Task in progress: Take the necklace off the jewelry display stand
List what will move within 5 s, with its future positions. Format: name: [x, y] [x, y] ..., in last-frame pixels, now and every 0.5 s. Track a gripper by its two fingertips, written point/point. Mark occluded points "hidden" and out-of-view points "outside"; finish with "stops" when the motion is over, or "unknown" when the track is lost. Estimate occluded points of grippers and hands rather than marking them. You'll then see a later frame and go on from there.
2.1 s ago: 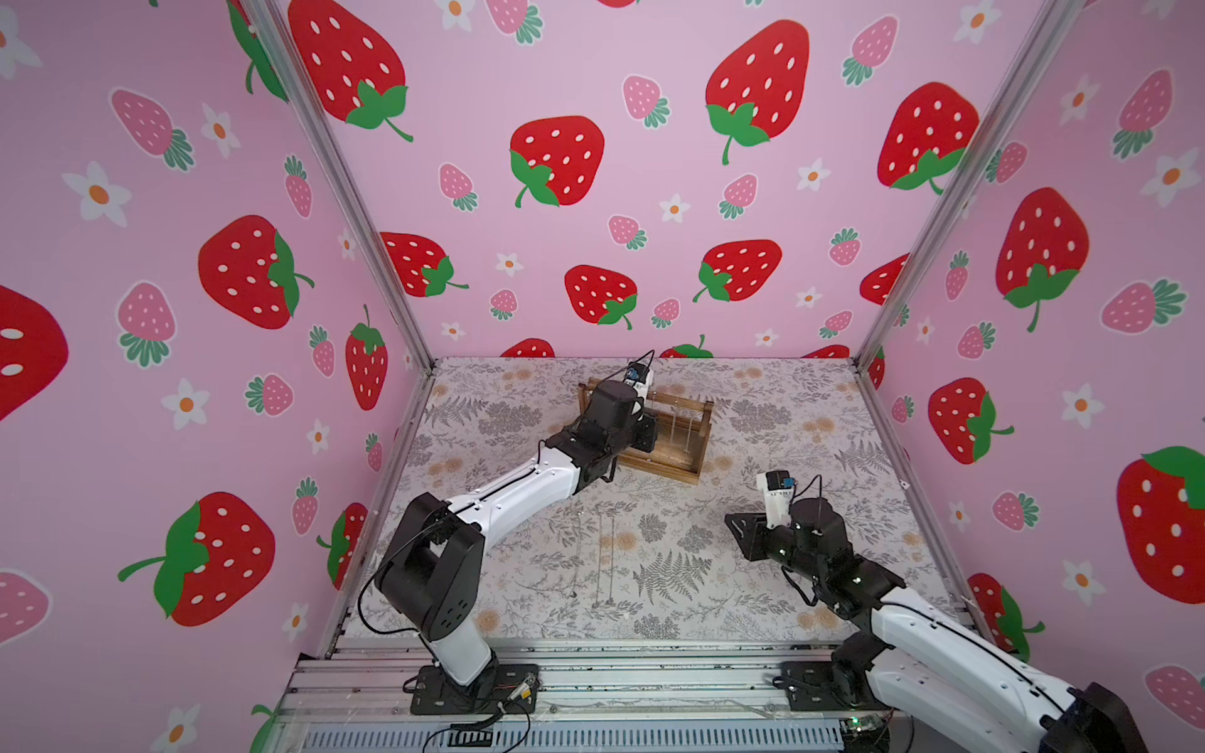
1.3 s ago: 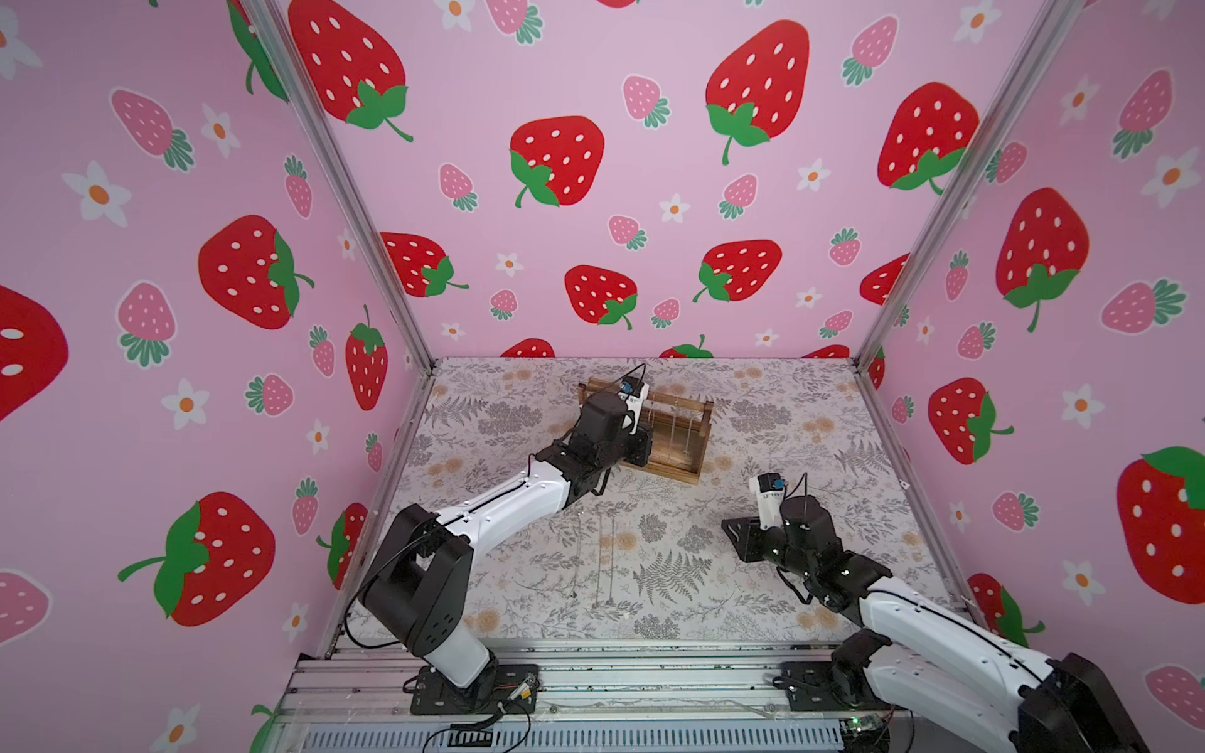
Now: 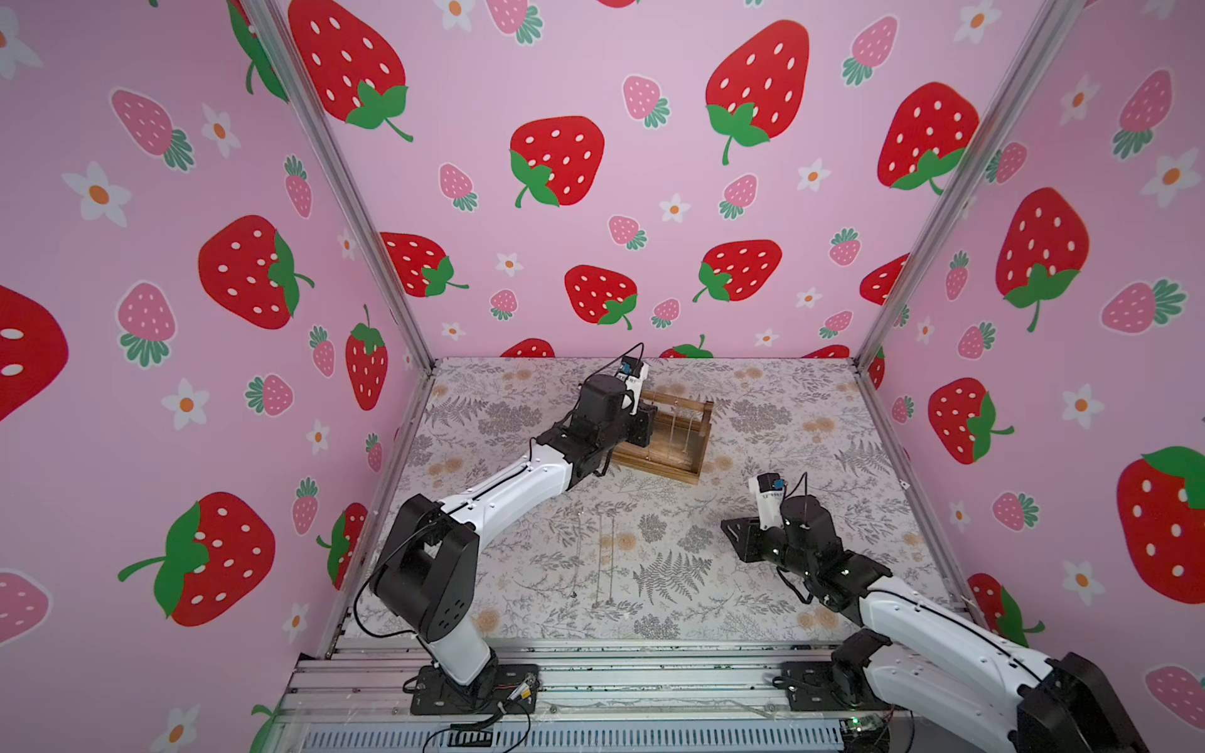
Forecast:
thin gold chain necklace: [657, 425] [655, 425] hidden hidden hidden [582, 433] [655, 529] [685, 563] [695, 574] stops
robot's left gripper: [646, 406]/[657, 410] [649, 408]/[657, 410] [653, 407]/[654, 407] [633, 393]/[634, 393] [576, 388]/[576, 388] [584, 394]/[585, 394] [657, 504]/[657, 504] [690, 545]/[691, 545] [702, 564]/[703, 564] stops
robot's right gripper: [721, 524]/[728, 524] [721, 524]/[728, 524] [720, 524]/[727, 524] [719, 525]/[727, 524] [719, 524]/[726, 524] [713, 523]/[722, 520] [709, 526]/[719, 514] [697, 580]/[701, 554] [689, 579]/[695, 552] [692, 573]/[693, 565] [695, 569]/[695, 564]

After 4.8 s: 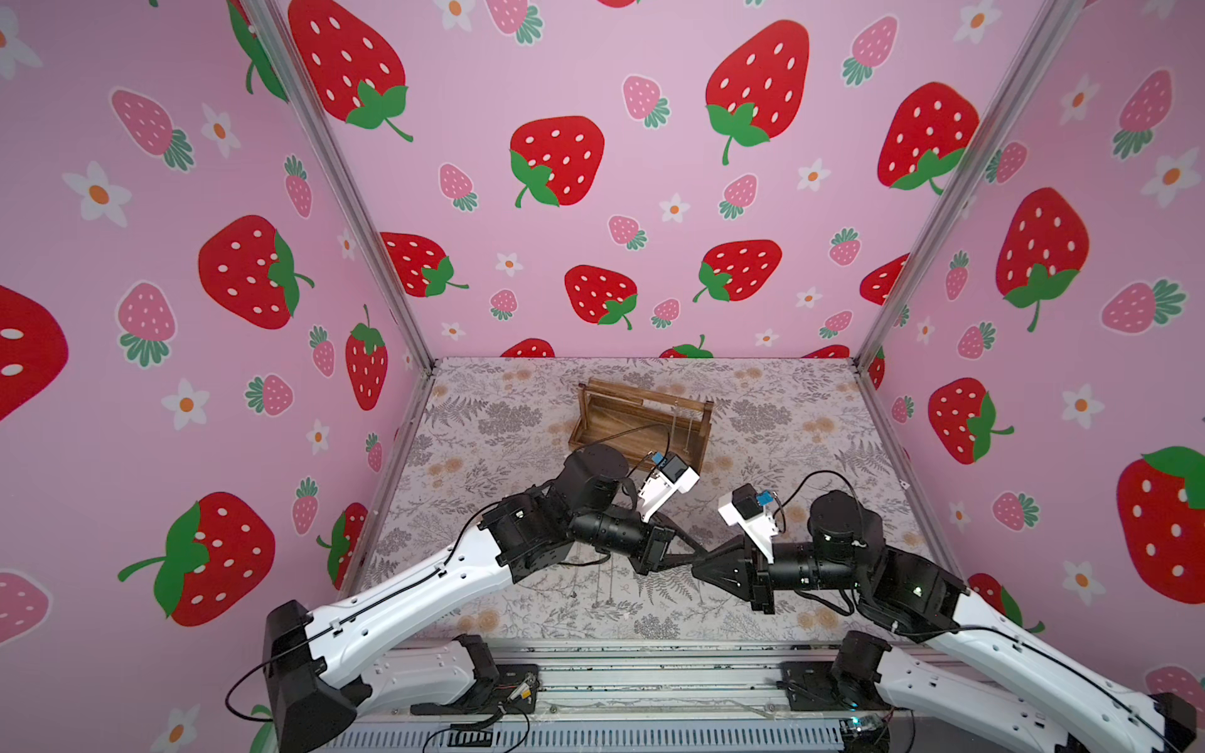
thin gold chain necklace: [697, 570] [697, 570] [693, 570] [679, 580] [664, 588] [648, 594] [643, 592] [636, 589] [634, 580] [632, 572] [631, 566]
robot's left gripper: [705, 557]/[706, 557] [704, 557]/[704, 557] [697, 552]/[706, 562] [664, 541]/[672, 555] [603, 542]/[616, 553] [562, 540]/[577, 550] [563, 539]/[578, 549] [563, 539]/[578, 549] [564, 544]/[579, 554] [572, 544]/[587, 554] [575, 544]/[590, 554]
robot's right gripper: [693, 570]/[694, 565] [697, 565]/[698, 563] [697, 563]/[697, 562] [689, 570]/[689, 569] [672, 576]/[672, 576] [649, 583]/[649, 582] [647, 582]/[647, 581] [641, 574]/[641, 574] [637, 555]/[637, 554] [633, 535]/[633, 535] [630, 526]/[630, 526]

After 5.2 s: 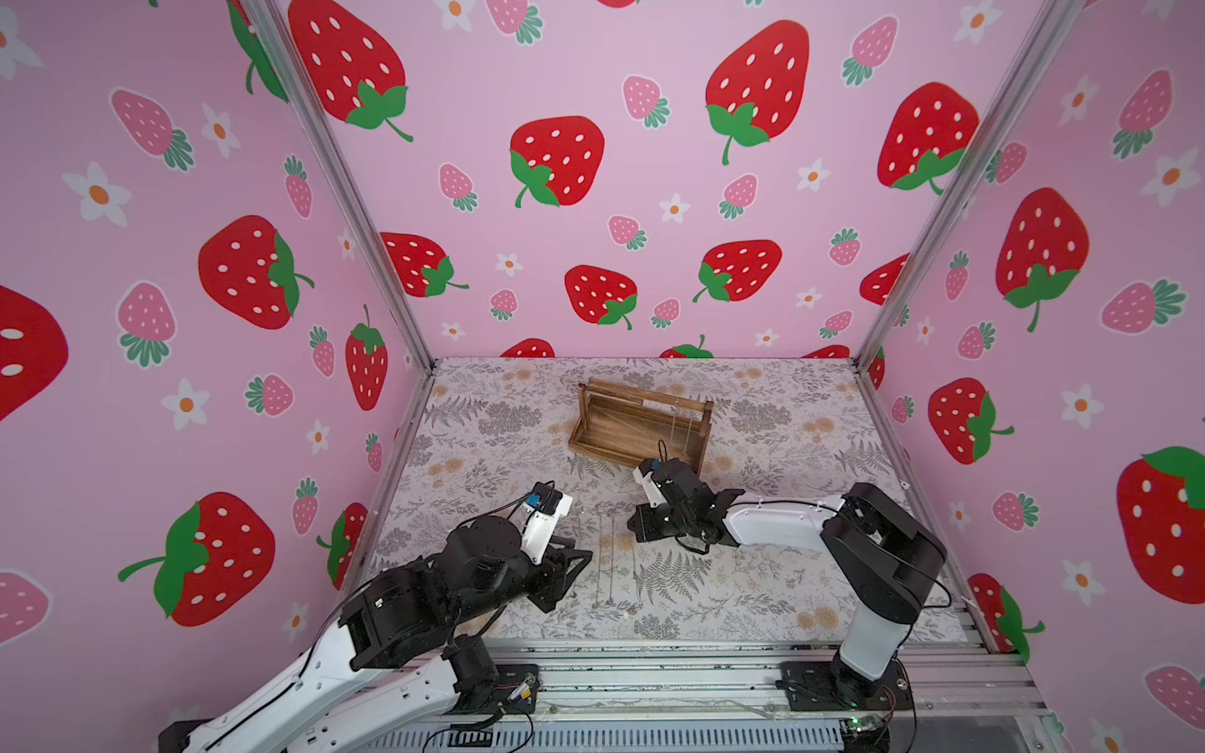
robot's left gripper: [576, 545]/[591, 556] [579, 546]/[594, 557] [583, 545]/[597, 555] [583, 545]/[598, 556] [583, 545]/[598, 556] [583, 546]/[598, 556] [584, 546]/[599, 556] [611, 531]/[626, 541] [637, 464]/[650, 467] [665, 433]/[678, 437] [674, 419]/[675, 419]
robot's right gripper: [628, 525]/[628, 525] [626, 518]/[626, 518] [625, 515]/[625, 515] [621, 511]/[622, 510] [623, 511]/[623, 511] [624, 514]/[628, 514] [619, 515]/[633, 513] [651, 500]/[667, 495] [724, 515]/[742, 513] stops

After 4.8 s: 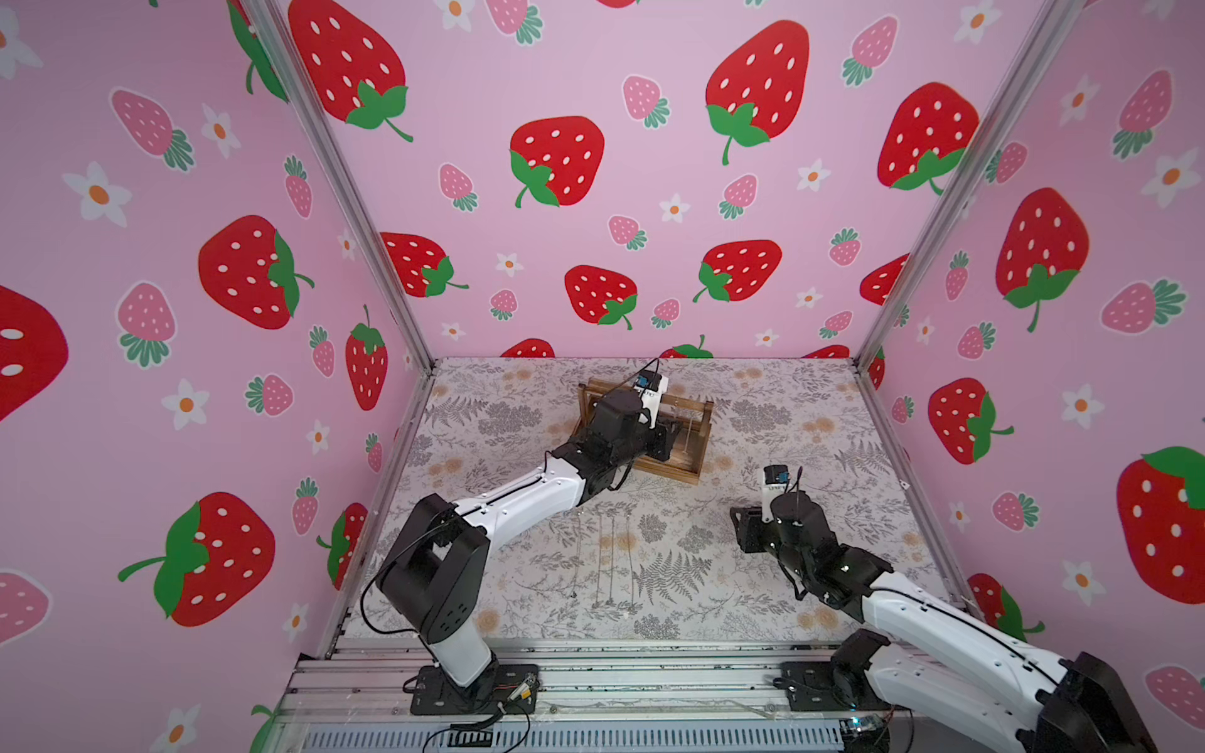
thin silver chain necklace: [672, 427] [672, 427] [672, 427] [672, 427] [672, 427] [672, 427] [669, 426] [660, 424] [651, 422] [618, 405] [607, 440]
robot's left gripper: [671, 419]/[682, 423] [669, 420]/[669, 421] [657, 442]/[657, 442] [654, 422]/[666, 426] [659, 414]/[670, 418] [663, 413]/[673, 417] [665, 408]/[675, 411] [670, 406]/[671, 407] [649, 387]/[650, 387] [589, 369]/[589, 369] [590, 395]/[591, 395]
robot's right gripper: [732, 511]/[750, 510] [729, 513]/[747, 512] [728, 515]/[746, 514] [727, 516]/[745, 515] [727, 516]/[745, 515] [727, 516]/[745, 515] [727, 517]/[744, 515] [726, 517]/[744, 516] [726, 517]/[744, 516] [725, 517]/[742, 516] [693, 503]/[709, 493]

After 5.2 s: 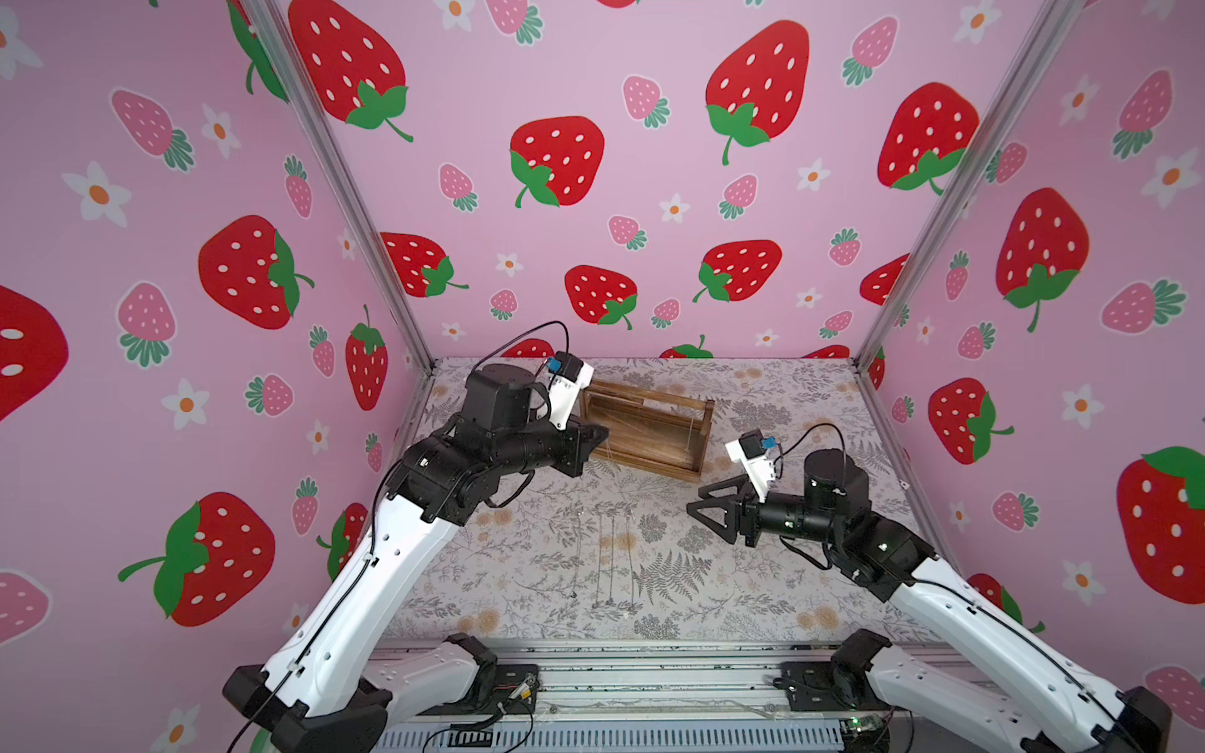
thin silver chain necklace: [608, 467] [650, 528] [663, 543] [667, 545] [670, 545] [670, 546] [669, 546] [668, 548] [668, 557] [657, 576] [652, 589]
robot's left gripper: [608, 433]/[609, 433] [652, 512]/[653, 513] [668, 527]/[668, 527] [672, 527]/[672, 527] [673, 527]/[674, 527] [673, 527]/[673, 527] [674, 528]/[674, 528] [675, 526]/[676, 526] [645, 508]/[657, 521] [596, 524]/[612, 536] [592, 524]/[609, 536]
robot's right gripper: [688, 510]/[698, 494] [679, 555]/[679, 530] [665, 543]/[668, 523] [657, 542]/[659, 533] [669, 539]/[670, 535] [670, 536]/[670, 536] [669, 539]/[671, 530] [668, 535]/[668, 534] [673, 540]/[673, 539] [658, 573]/[658, 572] [654, 573]/[654, 573]

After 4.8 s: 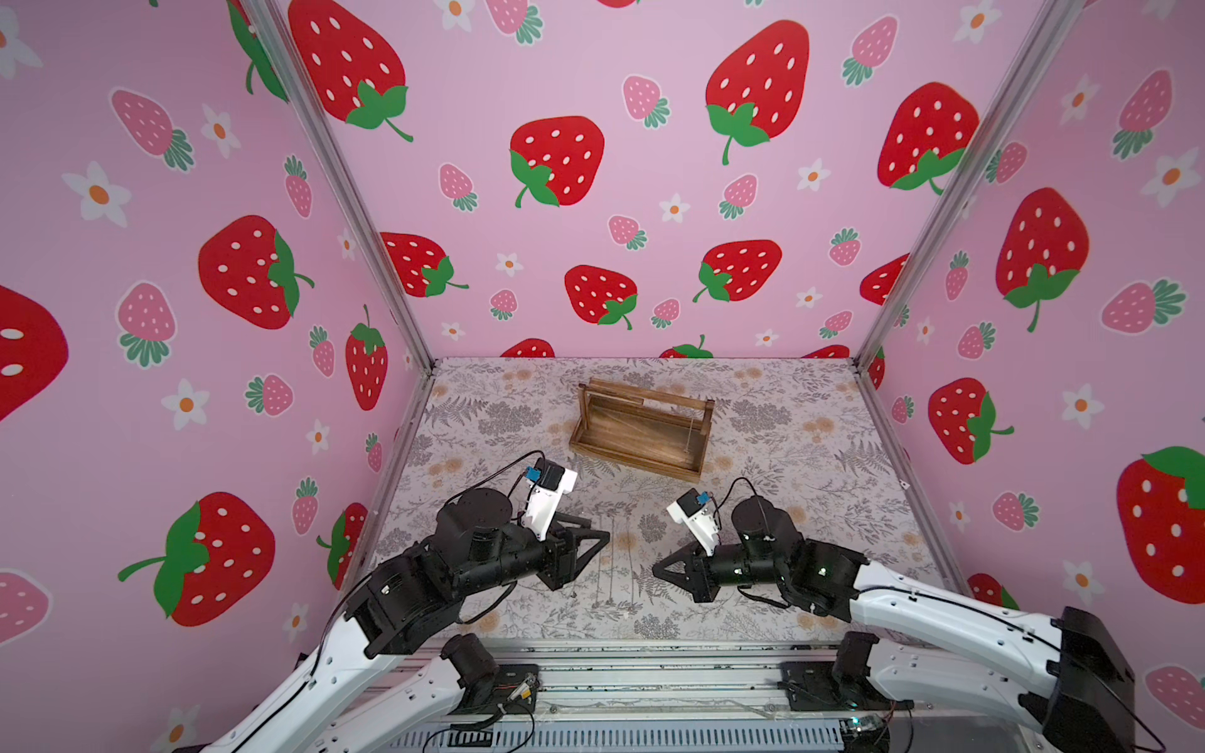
thin silver chain necklace: [651, 587] [653, 591] [656, 584] [655, 577] [651, 570] stops
robot's left gripper: [592, 525]/[609, 537] [593, 525]/[609, 536] [594, 527]/[609, 537] [601, 525]/[617, 536] [600, 527]/[616, 537] [601, 527]/[617, 537] [601, 527]/[617, 537] [601, 527]/[616, 537] [601, 528]/[616, 538] [635, 510]/[651, 517] [682, 450]/[697, 454]
robot's right gripper: [653, 573]/[653, 573] [654, 574]/[654, 574] [661, 564]/[661, 564] [659, 541]/[659, 541] [648, 528]/[649, 528] [645, 523]/[645, 523] [642, 516]/[642, 516] [642, 517]/[644, 516] [639, 515]/[646, 514] [704, 494]/[716, 491] [751, 526]/[765, 525]

